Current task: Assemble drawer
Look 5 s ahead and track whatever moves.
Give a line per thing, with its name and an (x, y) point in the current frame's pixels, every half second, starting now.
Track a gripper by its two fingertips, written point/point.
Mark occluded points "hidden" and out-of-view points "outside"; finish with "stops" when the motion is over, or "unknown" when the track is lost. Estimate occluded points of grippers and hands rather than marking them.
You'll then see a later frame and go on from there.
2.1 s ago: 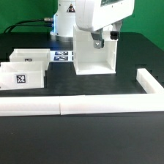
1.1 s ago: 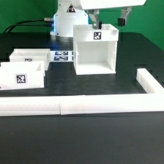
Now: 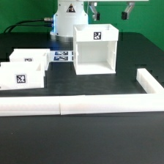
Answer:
white drawer housing: (96, 49) (96, 49) (96, 49) (96, 50) (98, 50) (99, 51) (104, 59) (105, 62) (106, 66) (106, 66) (105, 64)
gripper: (99, 20)/(122, 19) (101, 22)/(124, 21) (104, 30)/(126, 28) (111, 31)/(118, 30) (114, 31)/(115, 31) (114, 31)/(115, 31) (121, 38)/(123, 37) (124, 45)/(125, 45) (127, 46)/(129, 46) (129, 45)/(131, 45) (129, 45)/(131, 45)

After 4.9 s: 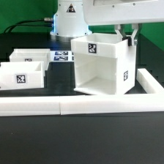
white drawer housing: (104, 64) (111, 63) (122, 61) (126, 65) (129, 68) (133, 71) stops
gripper: (128, 45)/(130, 45) (130, 44)/(131, 44) (133, 44)/(134, 44) (138, 49)/(138, 49) (144, 55)/(145, 55) (146, 56)/(147, 57) (142, 55)/(152, 59) (137, 50)/(155, 55) (135, 36)/(156, 38) (118, 32)/(148, 32) (112, 35)/(144, 32)

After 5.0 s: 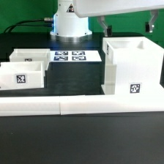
white drawer with knob: (21, 75) (21, 75) (21, 75) (21, 75) (21, 75) (21, 75) (21, 75) (21, 75) (22, 75) (24, 76) (34, 76)
gripper: (112, 35)/(144, 32) (71, 29)/(101, 26) (70, 29)/(100, 26) (51, 43)/(79, 41) (48, 46)/(75, 45) (29, 57)/(55, 54) (26, 70)/(51, 67) (29, 76)/(53, 73) (34, 76)/(49, 74) (41, 75)/(42, 75) (49, 74)/(51, 74)

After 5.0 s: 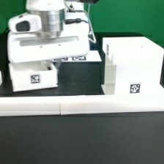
white drawer with knob: (34, 76) (44, 72) (49, 75) (57, 76) (64, 78) (69, 79) (72, 80) (78, 80) (83, 81) (86, 84) (87, 84)
gripper: (49, 74)/(51, 74) (60, 70)/(61, 70) (61, 71)/(62, 71) (61, 72)/(62, 71) (63, 73)/(63, 72) (61, 73)/(61, 73) (65, 75)/(65, 74) (68, 75)/(68, 75) (73, 77)/(73, 76) (76, 79)/(76, 78) (77, 80)/(77, 79)

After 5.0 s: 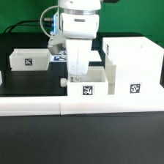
white drawer with knob: (87, 84) (92, 85) (93, 85) (92, 86) (93, 86) (97, 86) (101, 86) (101, 86) (100, 87) stops
gripper: (77, 80)/(77, 79) (82, 80)/(82, 79) (82, 80)/(82, 80) (82, 81)/(83, 80) (83, 81)/(83, 81) (83, 81)/(83, 80) (88, 81)/(88, 81) (87, 82)/(87, 81) (88, 83)/(87, 79) (87, 76)/(86, 65) (70, 63)/(70, 53)

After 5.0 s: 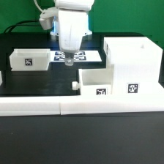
white drawer with knob: (99, 87) (99, 87) (99, 87) (103, 86) (103, 86) (103, 86) (103, 86) (105, 86) (111, 87) (114, 87) (114, 87)
gripper: (70, 63)/(70, 53) (61, 73)/(61, 62) (58, 83)/(59, 70) (73, 86)/(74, 72) (72, 87)/(75, 73) (68, 87)/(69, 72) (69, 87)/(69, 72) (76, 86)/(73, 71) (92, 88)/(89, 72) (82, 87)/(80, 71) (82, 85)/(81, 69)

